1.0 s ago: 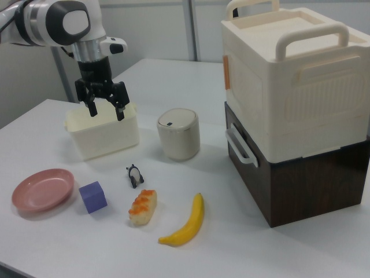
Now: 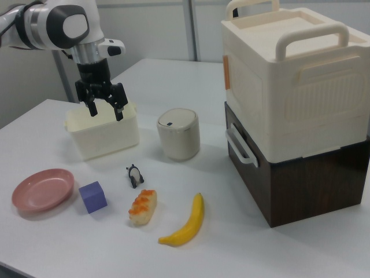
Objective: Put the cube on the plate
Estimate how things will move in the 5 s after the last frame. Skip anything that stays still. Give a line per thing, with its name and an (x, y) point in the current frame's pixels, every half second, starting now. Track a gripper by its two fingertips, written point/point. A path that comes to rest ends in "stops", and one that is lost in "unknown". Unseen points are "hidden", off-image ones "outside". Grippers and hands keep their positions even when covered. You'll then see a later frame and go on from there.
purple cube: (93, 197) (93, 197) (93, 197) (93, 197) (93, 197) (93, 197) (87, 198) (74, 192) (61, 187) (49, 181) (49, 181)
gripper: (121, 120)/(98, 116) (121, 120)/(97, 117) (108, 137)/(83, 136) (102, 165)/(73, 171) (109, 180)/(81, 189) (105, 188)/(81, 196) (98, 190)/(80, 196) (67, 171)/(50, 176) (47, 170)/(28, 175) (50, 167)/(24, 172) (73, 138)/(50, 140)

